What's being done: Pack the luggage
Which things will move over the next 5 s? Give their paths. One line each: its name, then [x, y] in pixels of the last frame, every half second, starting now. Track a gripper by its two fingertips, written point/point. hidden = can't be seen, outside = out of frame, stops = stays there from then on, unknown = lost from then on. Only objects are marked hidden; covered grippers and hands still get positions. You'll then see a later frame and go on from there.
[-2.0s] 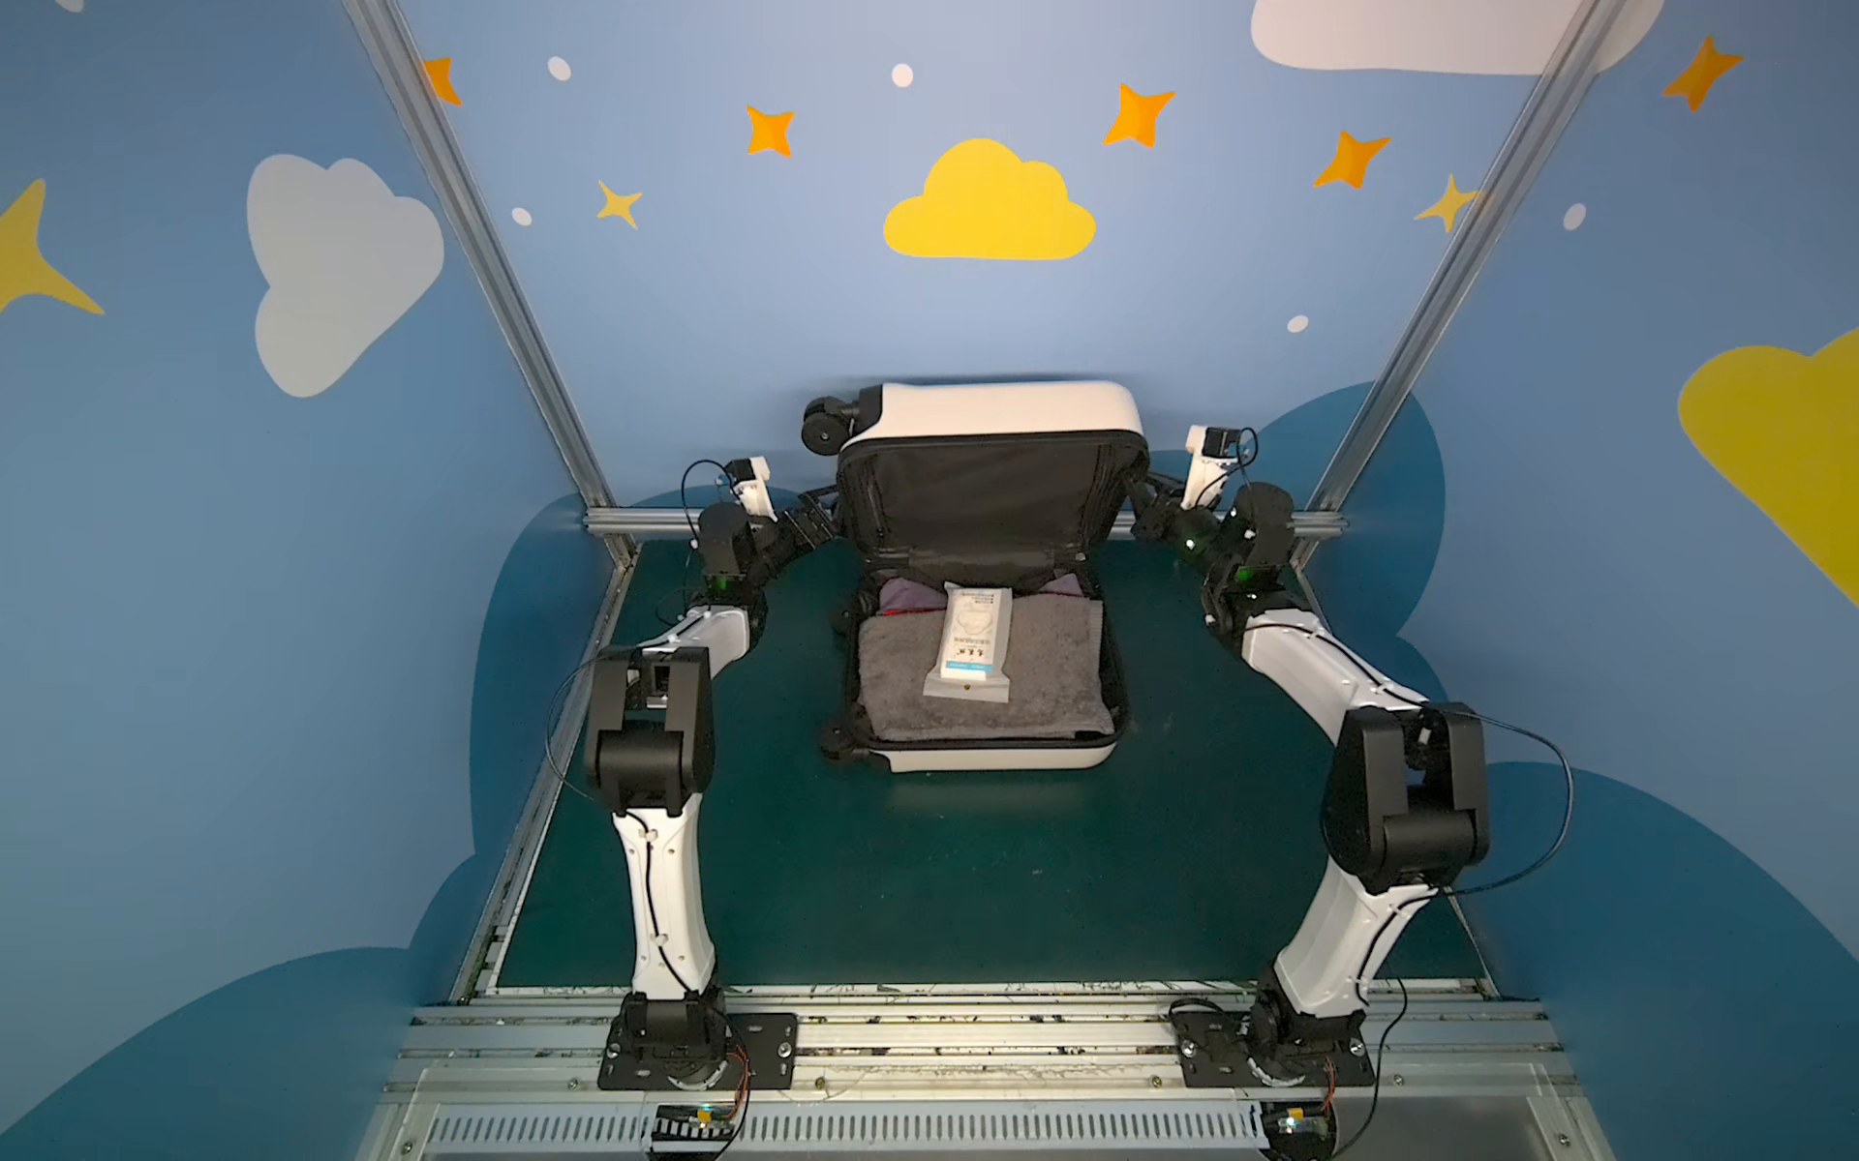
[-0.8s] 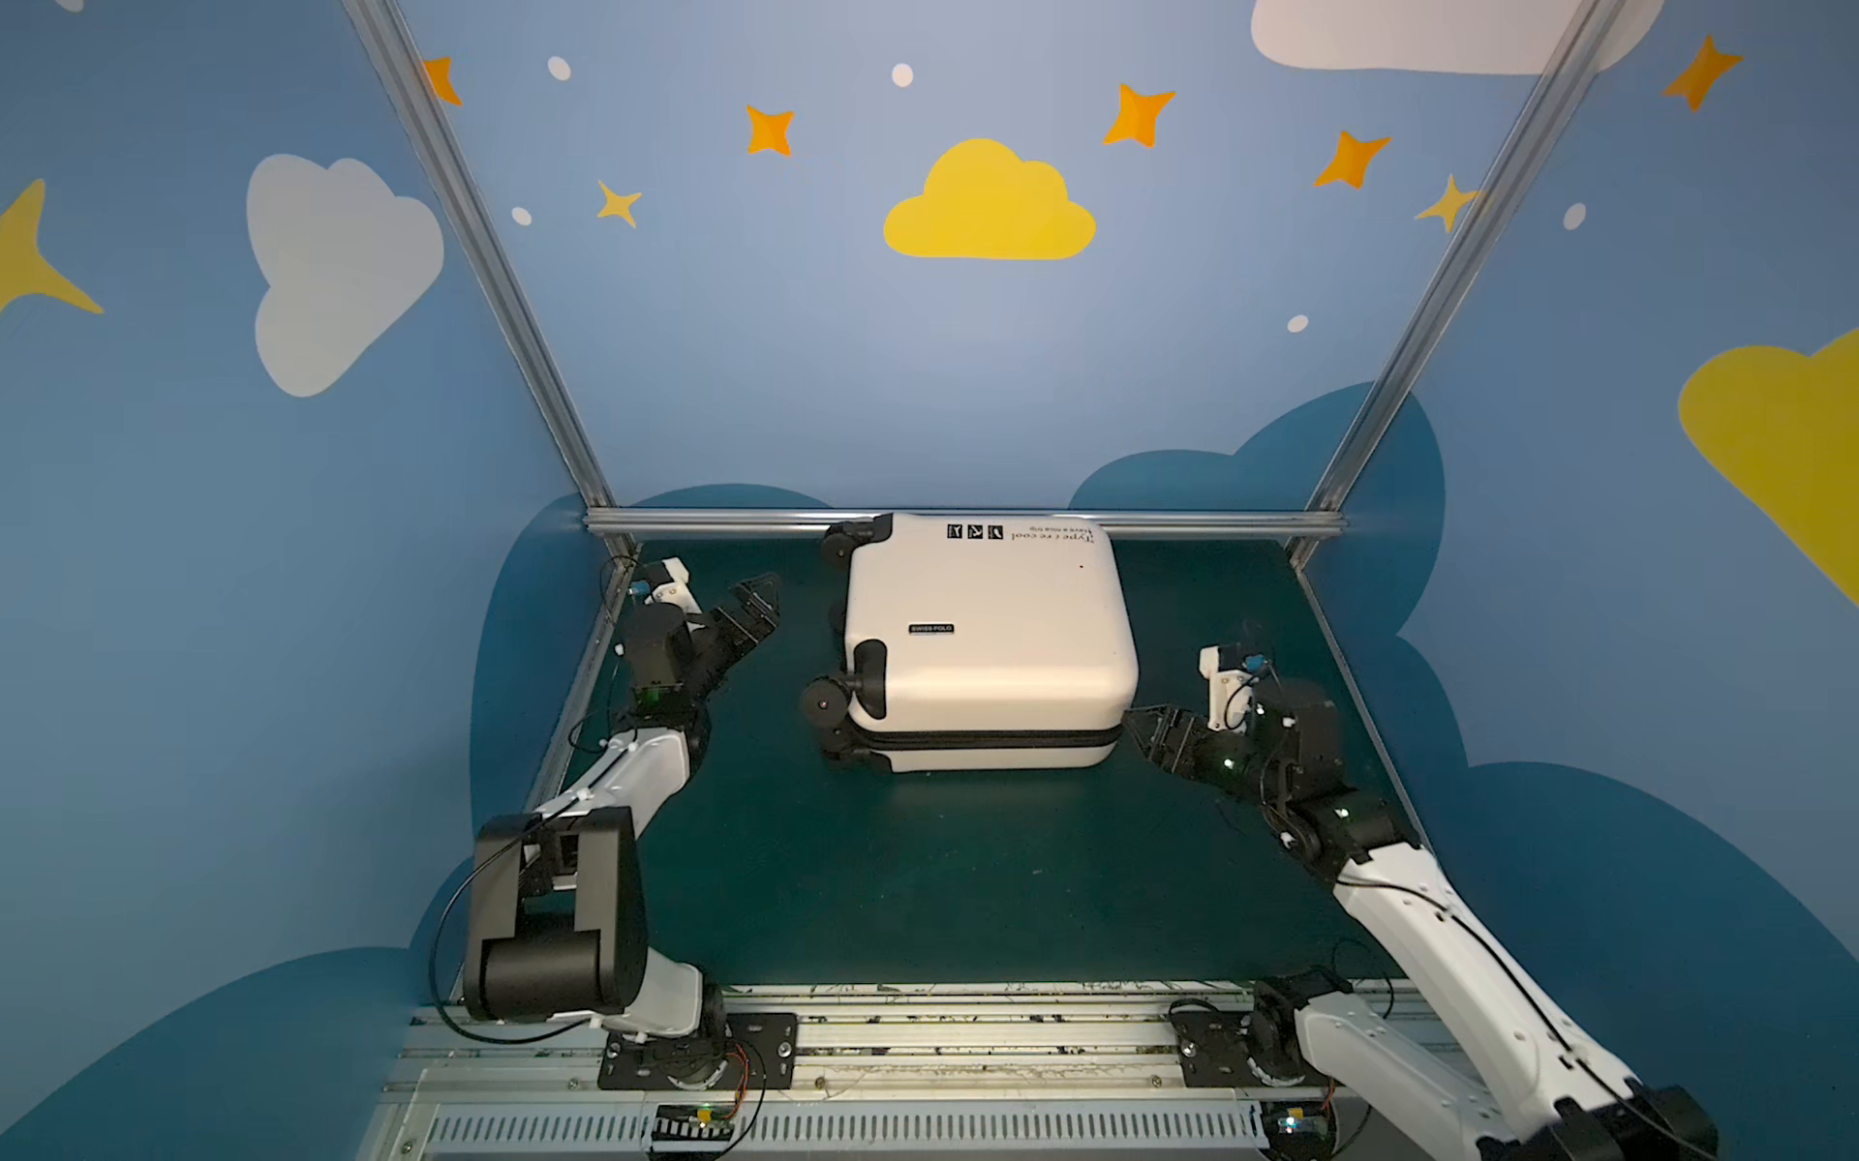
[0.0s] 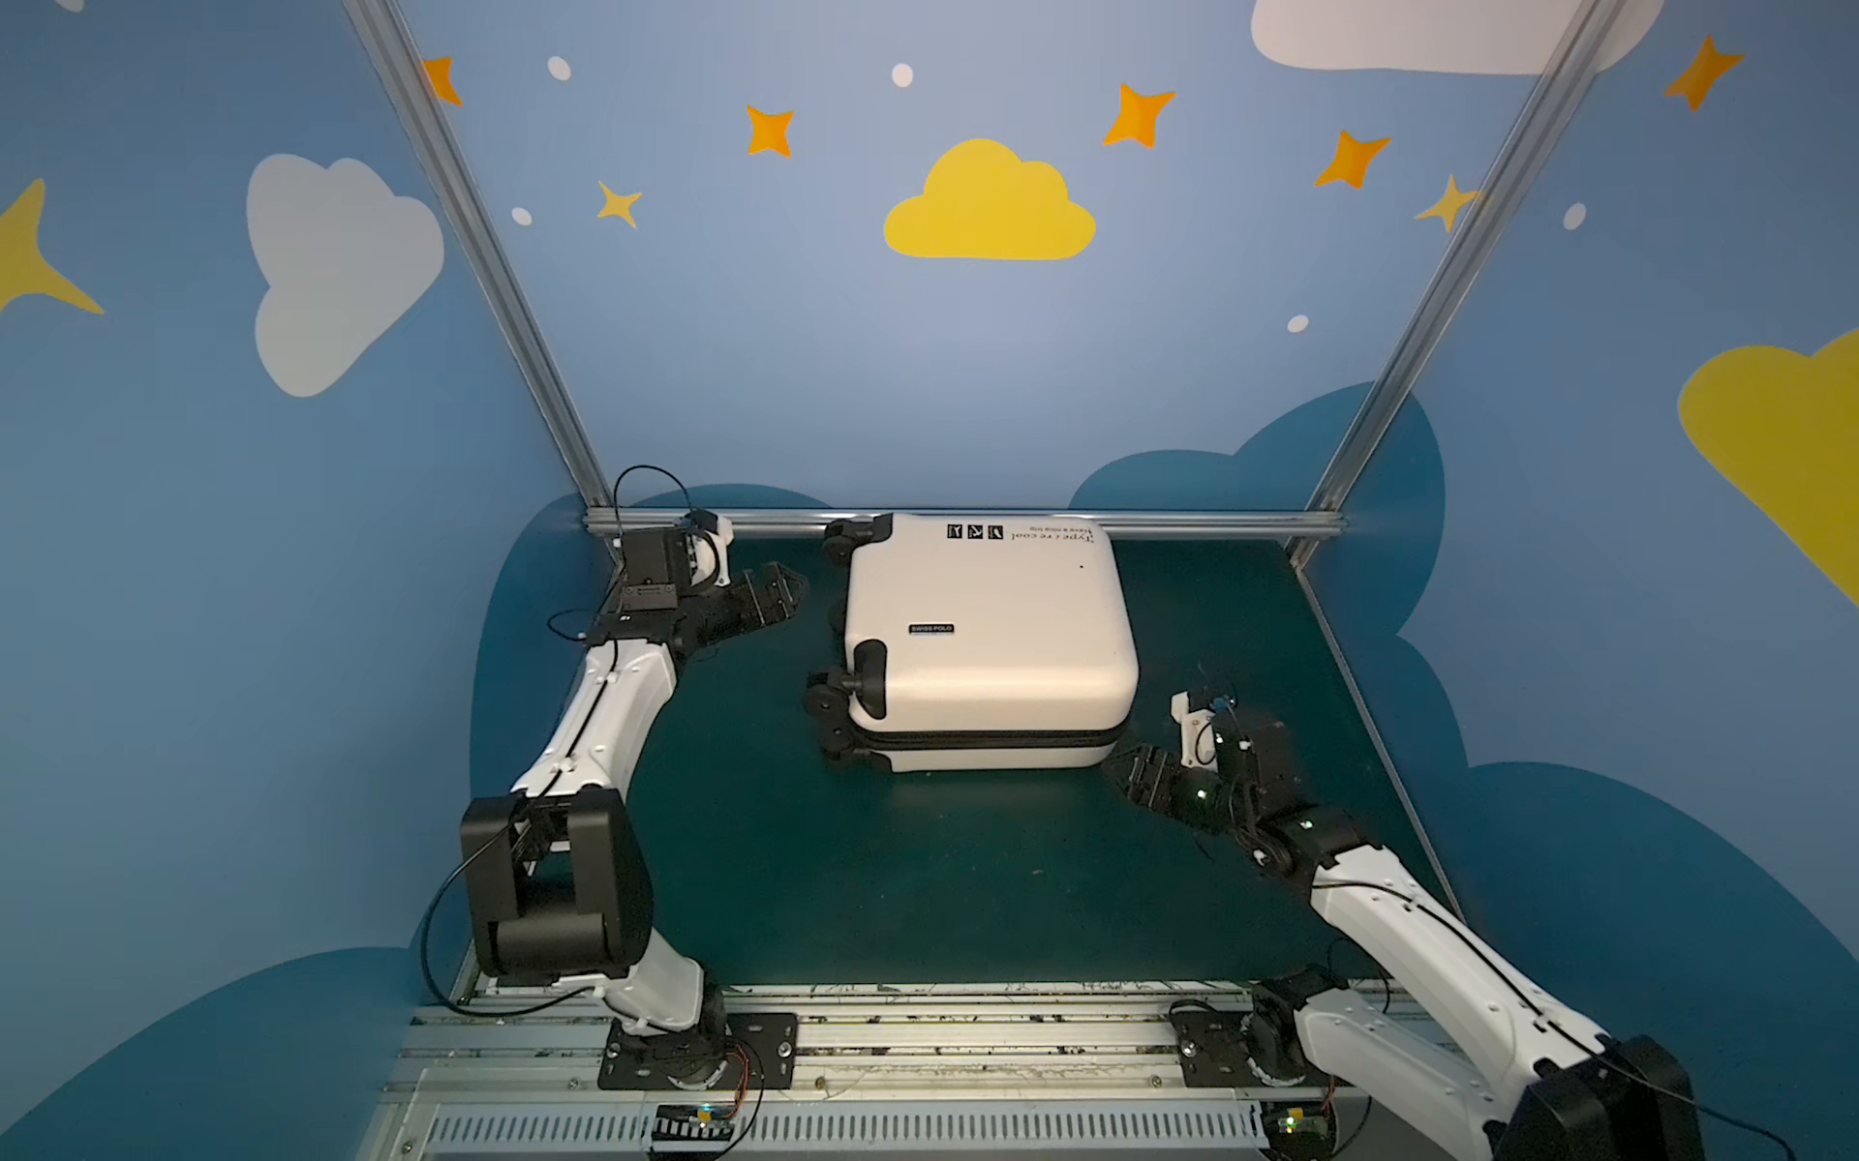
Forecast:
white wheeled suitcase: [982, 641] [982, 641] [993, 644] [985, 665] [975, 684] [973, 688] [973, 686] [974, 680] [978, 682] [991, 684] [996, 685]
left gripper: [802, 572]/[808, 595] [845, 636]/[845, 662] [880, 685]/[877, 705] [892, 669]/[889, 690] [901, 648]/[899, 671] [841, 560]/[841, 583] [841, 577]/[841, 597] [861, 600]/[858, 620] [868, 608]/[862, 629] [871, 641]/[867, 662] [866, 647]/[863, 668]
right gripper: [1110, 758]/[1104, 781] [1110, 769]/[1104, 795] [1107, 749]/[1101, 769] [1127, 718]/[1129, 741] [1149, 690]/[1159, 714] [1136, 701]/[1148, 724] [1115, 673]/[1126, 696] [1123, 596]/[1129, 619] [1160, 631]/[1171, 654] [1139, 656]/[1147, 679] [1132, 658]/[1142, 681]

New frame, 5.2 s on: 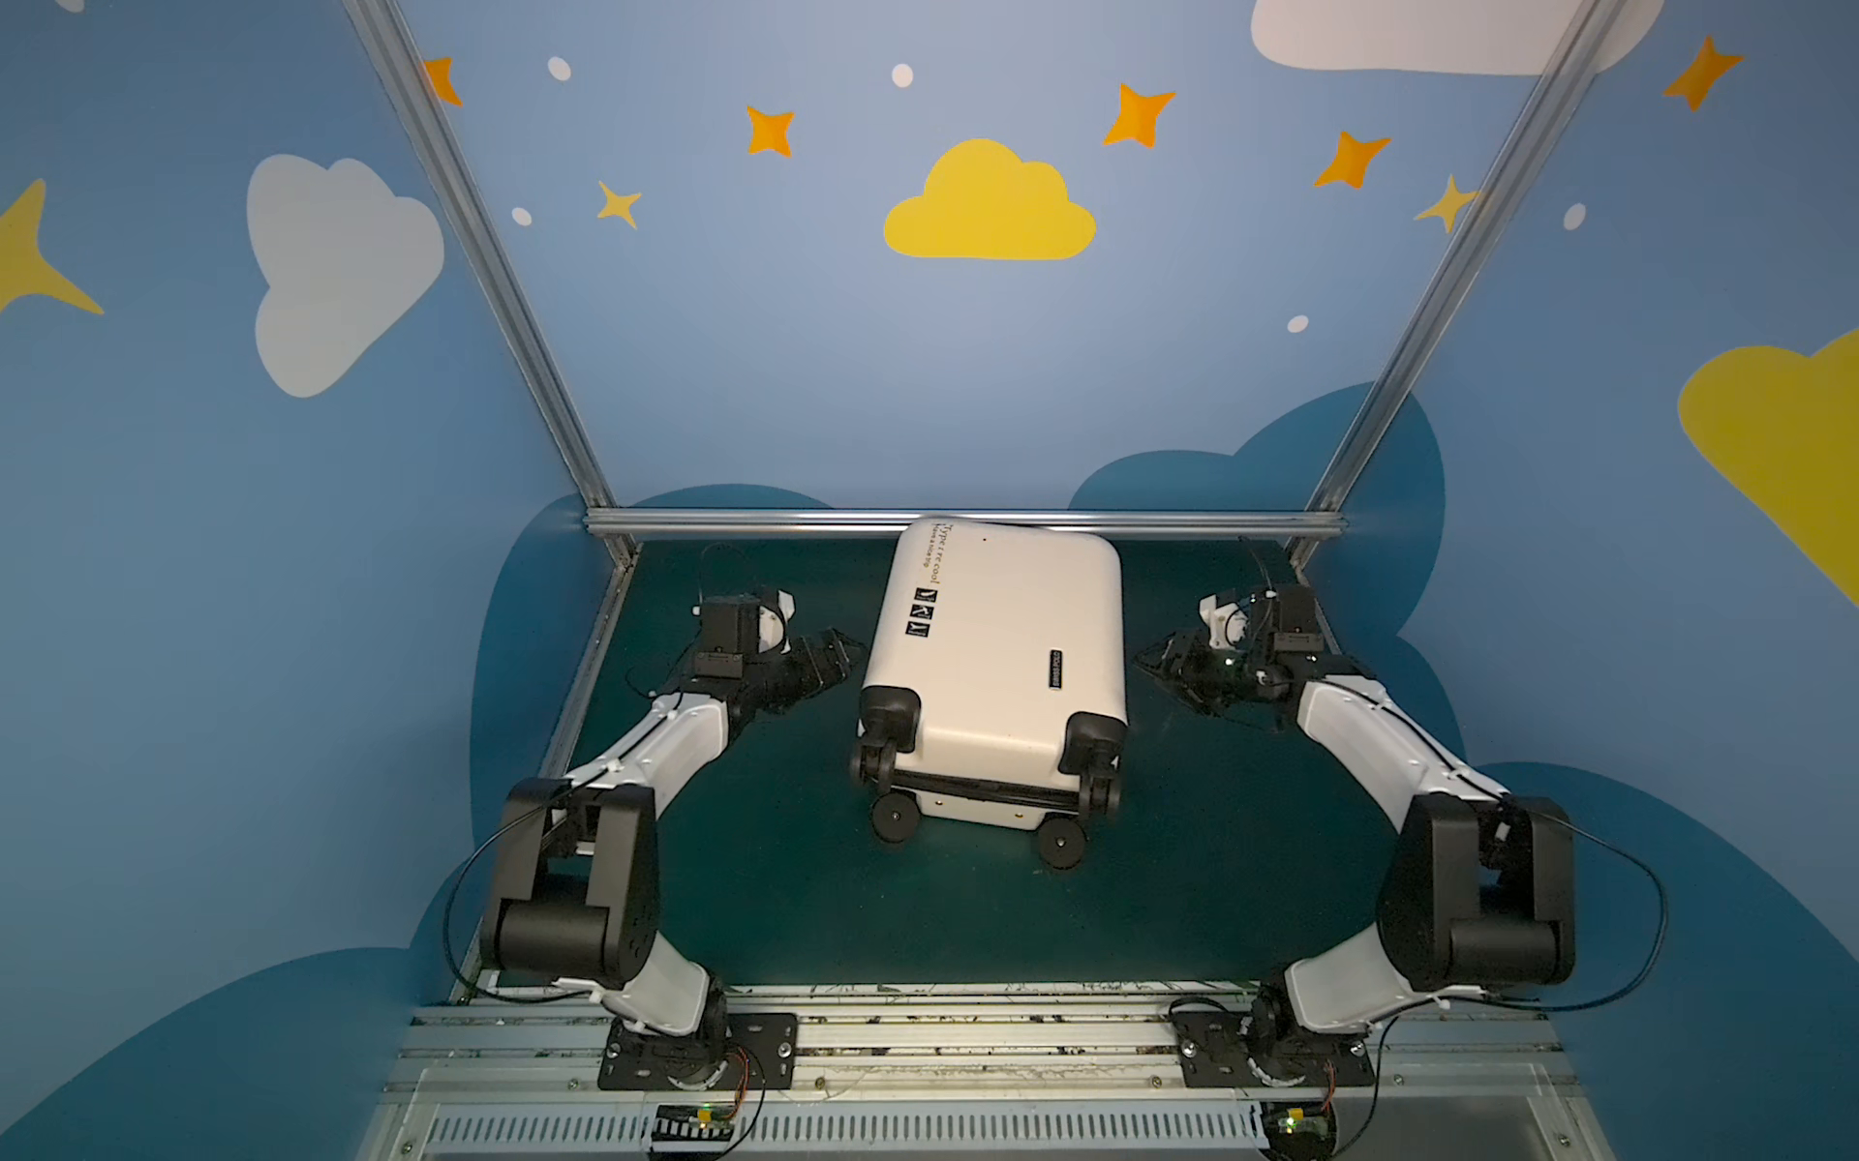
left gripper: [863, 641]/[860, 662] [851, 650]/[851, 670] [857, 653]/[857, 673] [835, 602]/[839, 624] [815, 602]/[822, 625] [808, 662]/[817, 685] [818, 699]/[827, 722] [828, 735]/[837, 759] [835, 760]/[843, 783] [839, 767]/[846, 788] [844, 777]/[849, 798]
right gripper: [1136, 653]/[1147, 676] [1127, 665]/[1133, 688] [1104, 618]/[1112, 641] [1142, 633]/[1145, 656] [1156, 679]/[1153, 703] [1134, 738]/[1129, 764] [1116, 747]/[1111, 773] [1097, 755]/[1094, 781] [1086, 758]/[1083, 784] stops

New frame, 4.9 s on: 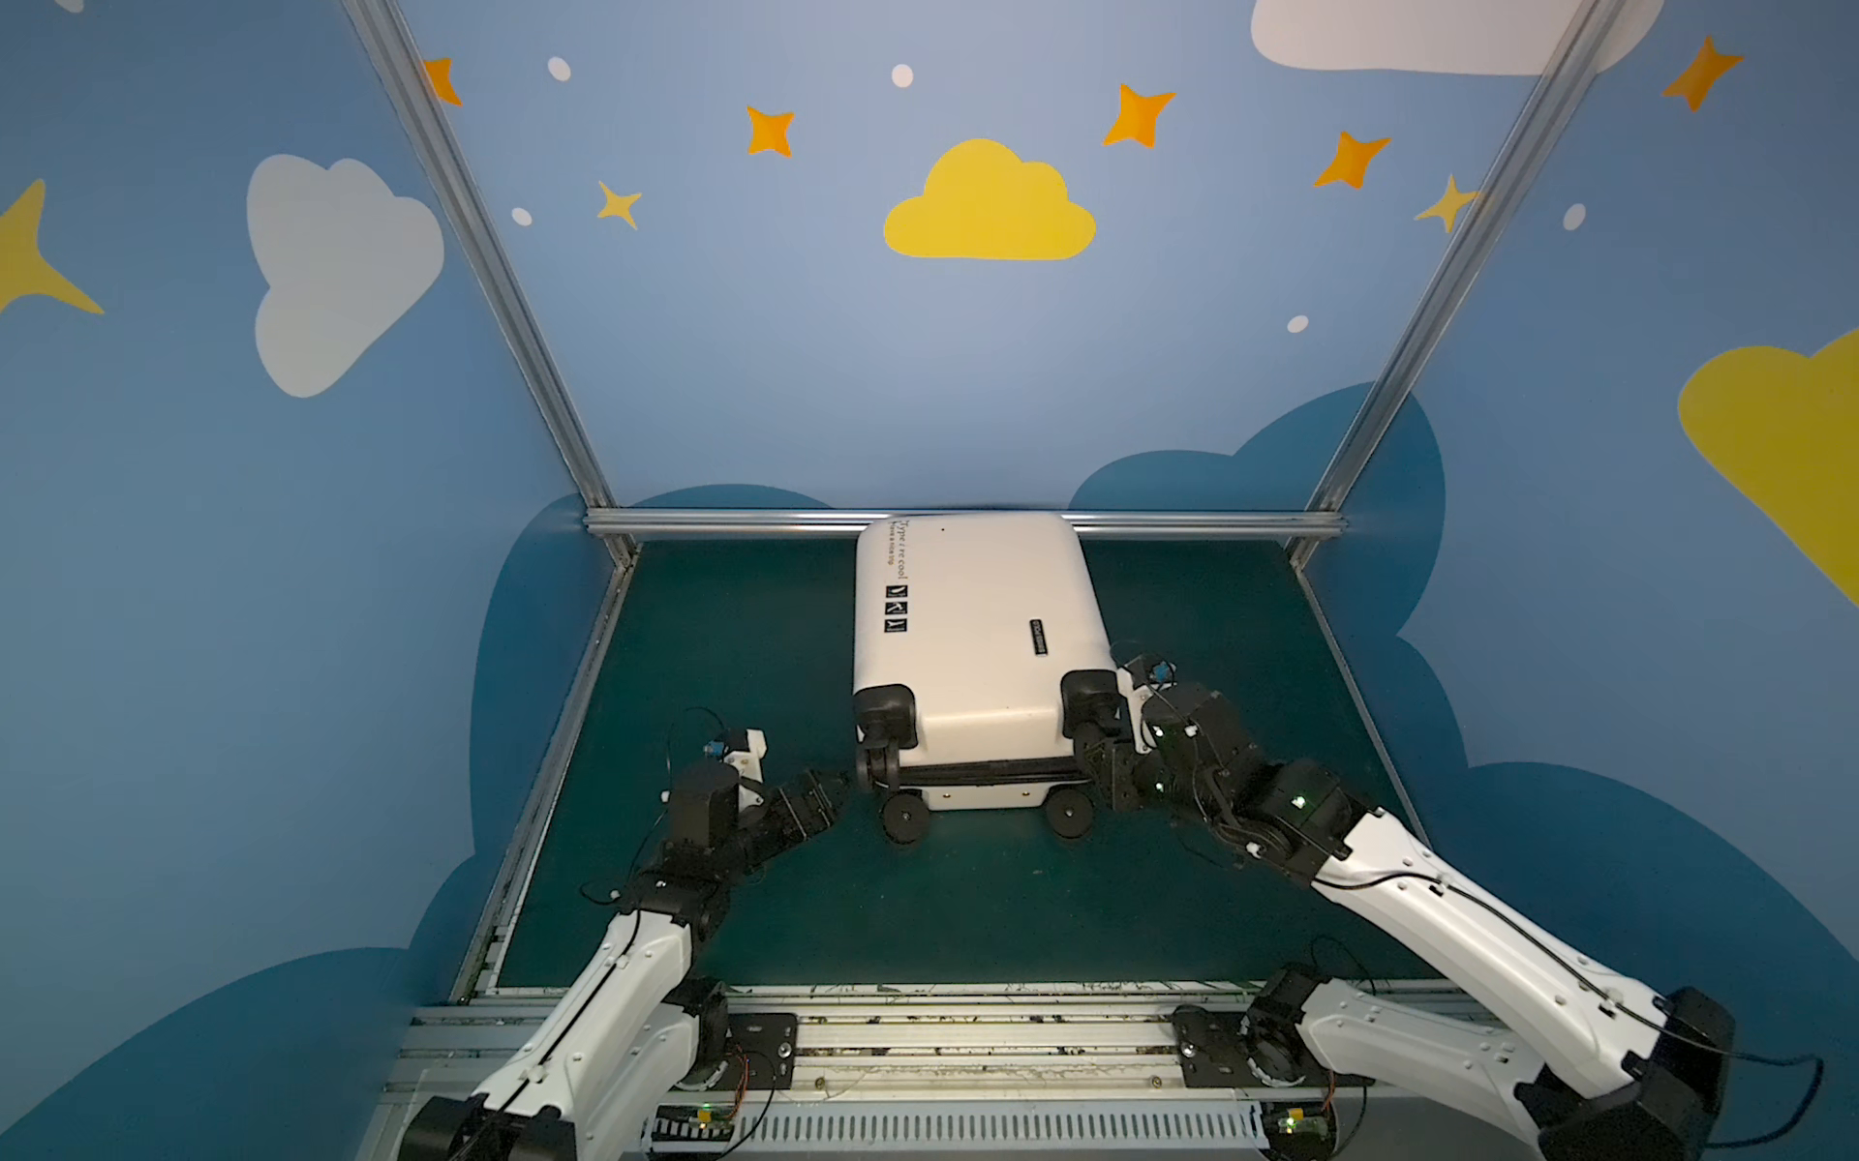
left gripper: [842, 772]/[848, 792] [850, 798]/[855, 820] [858, 817]/[861, 840] [862, 812]/[865, 832] [867, 806]/[870, 825] [871, 798]/[874, 816] stops

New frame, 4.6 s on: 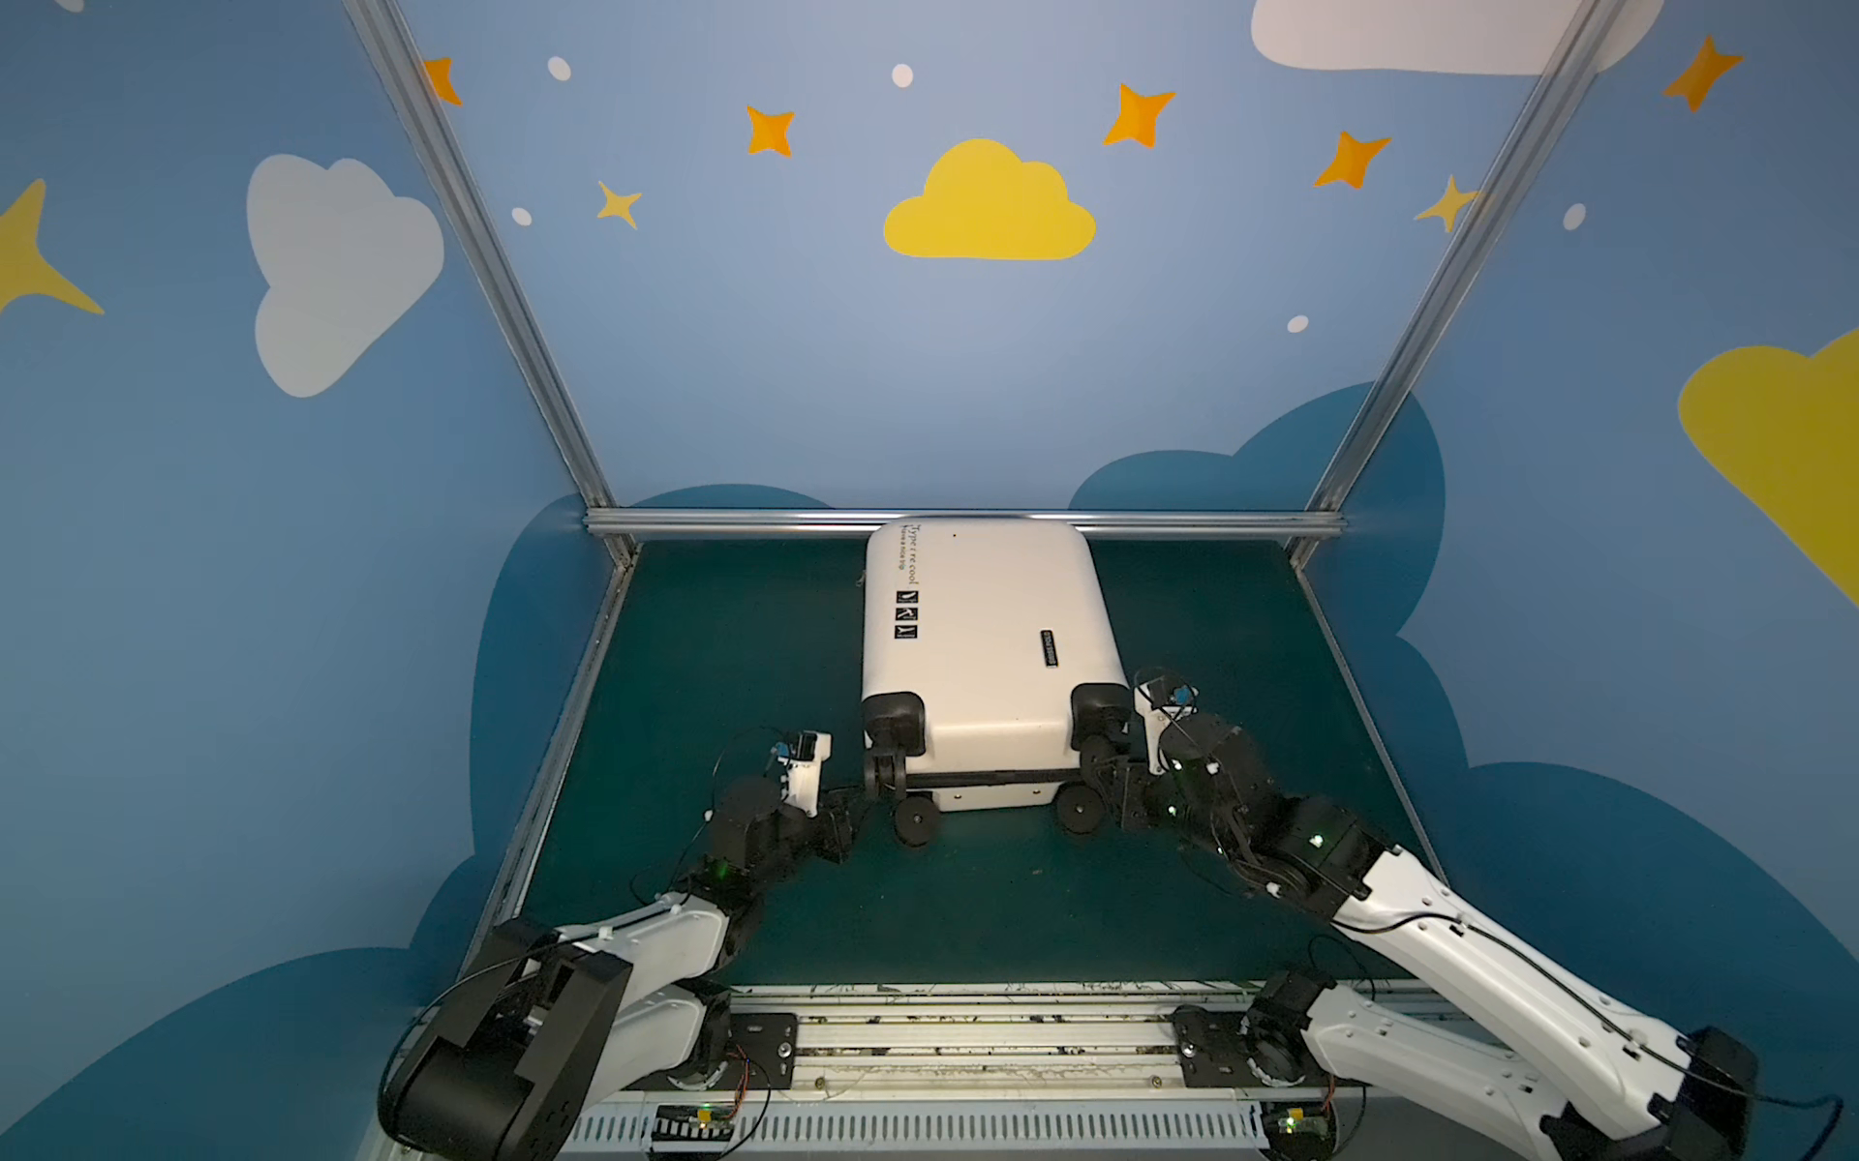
left gripper: [874, 798]/[877, 813] [876, 794]/[879, 809] [877, 795]/[880, 809] [877, 798]/[880, 813] [887, 810]/[890, 824] [896, 821]/[901, 836] [898, 830]/[905, 845] [876, 828]/[884, 846] [870, 819]/[878, 835] [877, 804]/[883, 819] [880, 798]/[886, 813]

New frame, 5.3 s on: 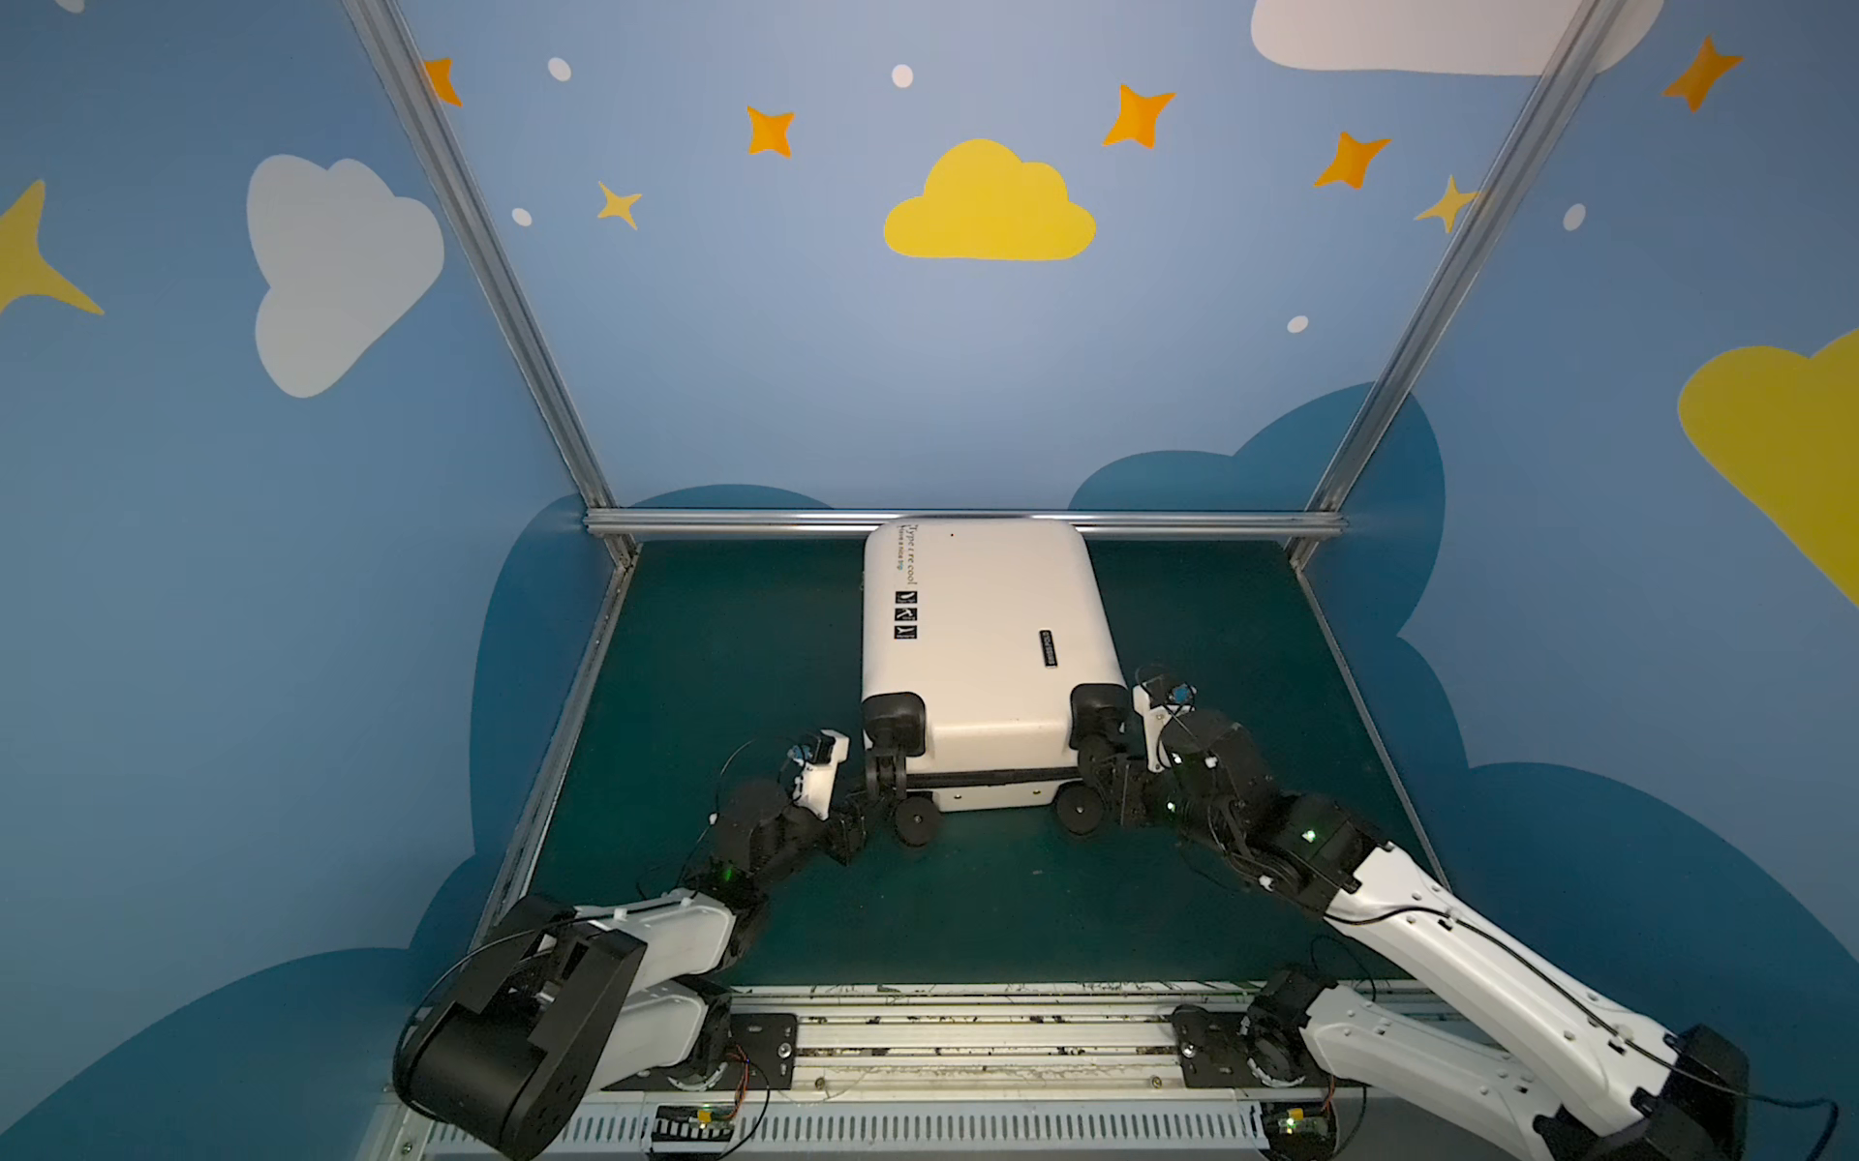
left gripper: [883, 795]/[889, 810] [883, 792]/[889, 807] [886, 792]/[892, 807] [874, 798]/[880, 810] [871, 801]/[877, 813] [866, 804]/[871, 816] [875, 806]/[881, 818] [882, 812]/[888, 823] [920, 806]/[928, 817] [964, 810]/[970, 824] [1031, 827]/[1037, 842]

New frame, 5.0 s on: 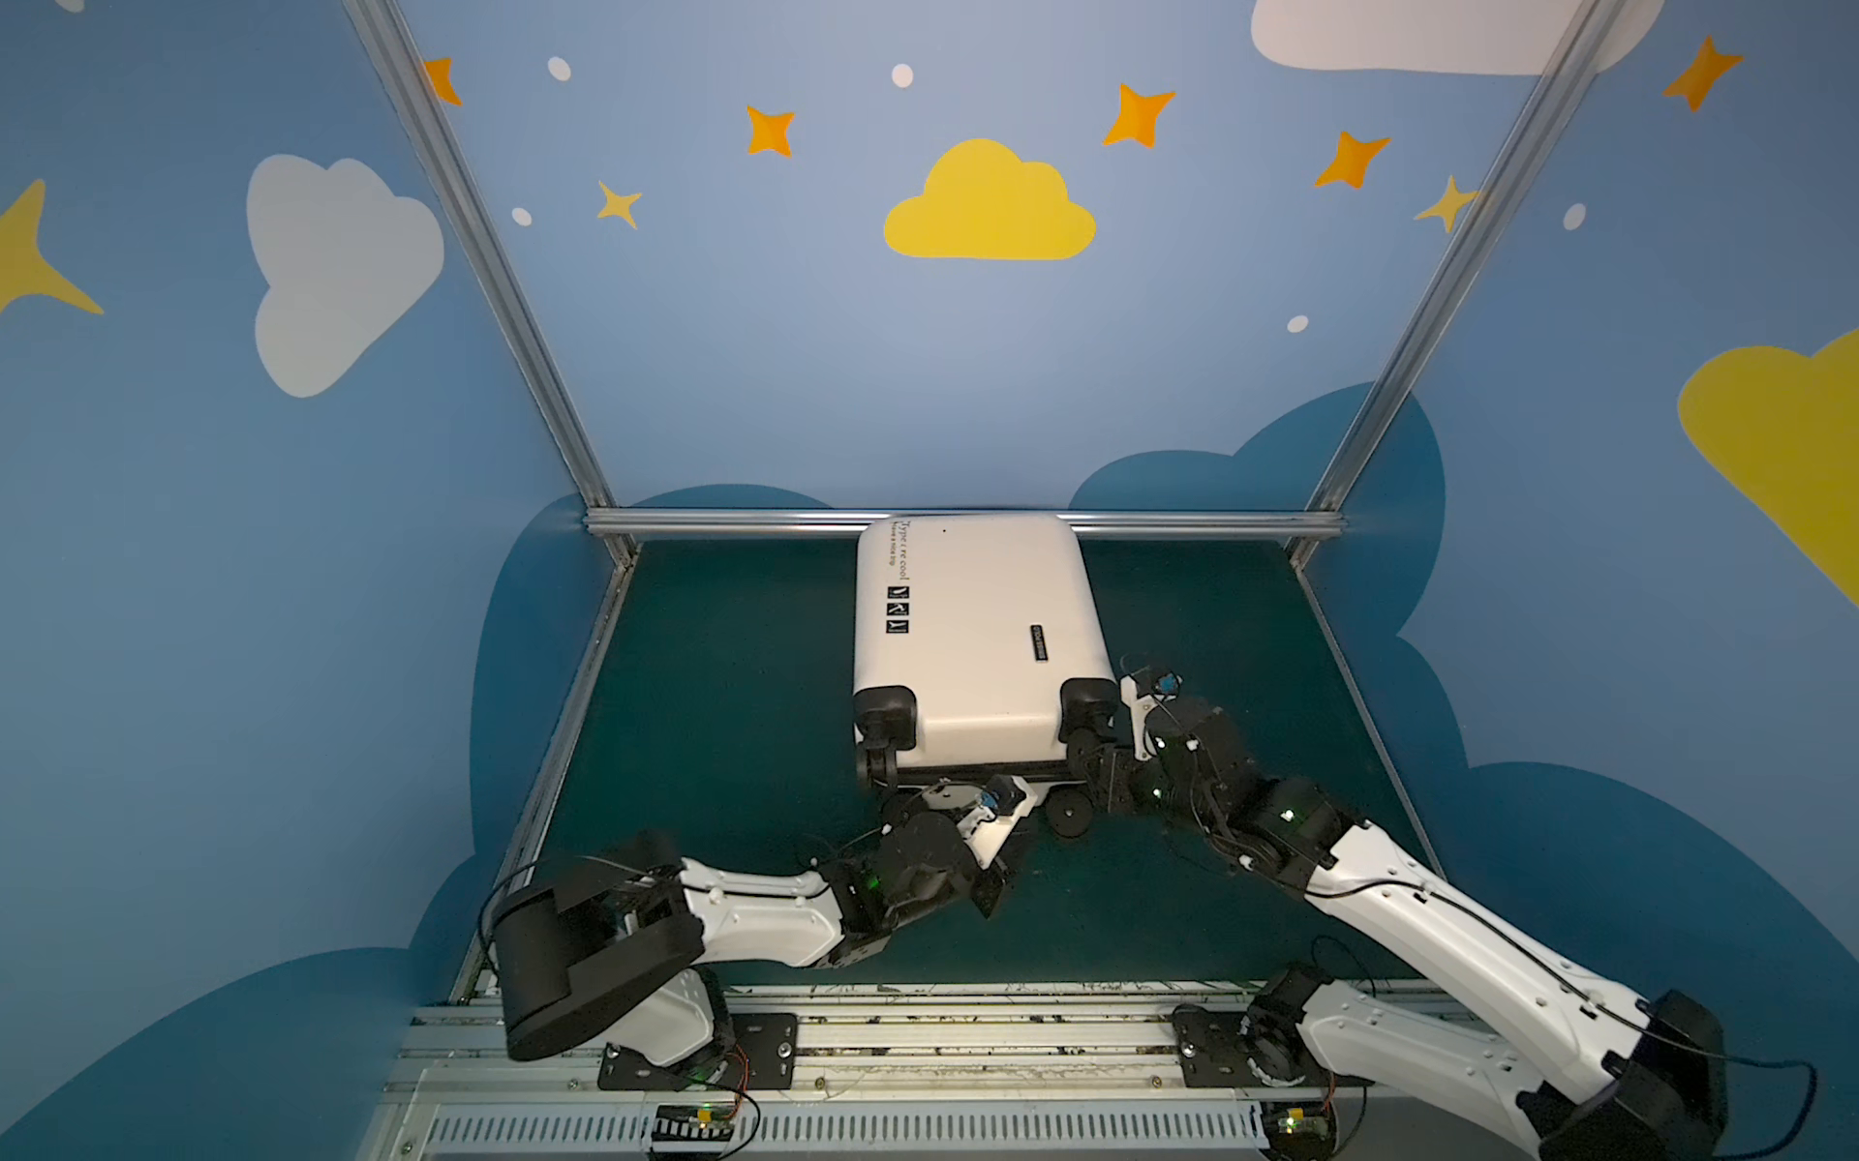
white wheeled suitcase: [982, 670] [982, 670] [971, 670] [964, 669] [964, 666] [964, 665] [964, 665] [964, 665] [952, 669] [936, 673] [927, 676]
left gripper: [1031, 827]/[1037, 842] [950, 853]/[959, 868] [928, 826]/[937, 839] [918, 809]/[927, 820] [926, 805]/[935, 817] [927, 804]/[936, 816] [934, 797]/[942, 809] [933, 791]/[942, 802] [925, 799]/[933, 812] [915, 811]/[924, 825] [909, 819]/[918, 833]
right gripper: [1081, 752]/[1078, 778] [1081, 752]/[1078, 778] [1070, 754]/[1067, 780] [1062, 753]/[1060, 779] [1061, 748]/[1058, 774] [1060, 746]/[1057, 772] [1060, 746]/[1057, 772] [1060, 748]/[1057, 774] [1048, 754]/[1045, 780] [1032, 760]/[1029, 786] [1022, 763]/[1019, 789]

